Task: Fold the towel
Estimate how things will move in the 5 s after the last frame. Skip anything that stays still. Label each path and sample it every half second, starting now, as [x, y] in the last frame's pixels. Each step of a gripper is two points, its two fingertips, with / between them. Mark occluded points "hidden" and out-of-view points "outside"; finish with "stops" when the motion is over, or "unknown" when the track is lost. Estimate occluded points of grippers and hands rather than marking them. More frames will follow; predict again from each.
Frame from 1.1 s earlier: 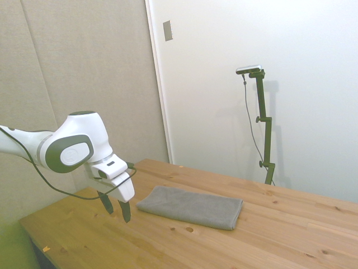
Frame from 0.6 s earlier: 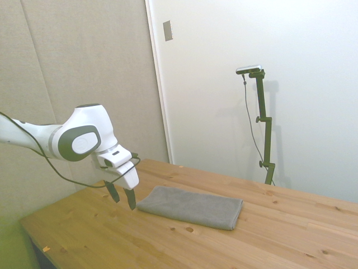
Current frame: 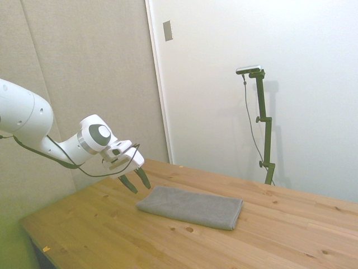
gray towel: [192, 207] [192, 207] [192, 207] [192, 207] [192, 207] [192, 207] [193, 206] [199, 204] [207, 204] [216, 205] [226, 207]
gripper: [149, 187]/[137, 191] [146, 191]/[138, 199] [148, 194]/[140, 202] [155, 195]/[147, 203] [154, 198]/[147, 204] [152, 201]/[149, 204] [153, 195]/[152, 195] [171, 184]/[171, 184] [194, 184]/[194, 184] [218, 187]/[218, 187] [227, 190]/[227, 190]

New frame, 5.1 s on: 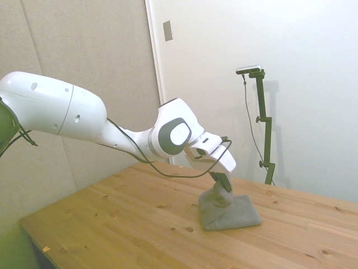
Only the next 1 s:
gray towel: [227, 207] [233, 210] [235, 212]
gripper: [229, 191]/[229, 191] [240, 197]/[240, 197] [242, 197]/[236, 195]

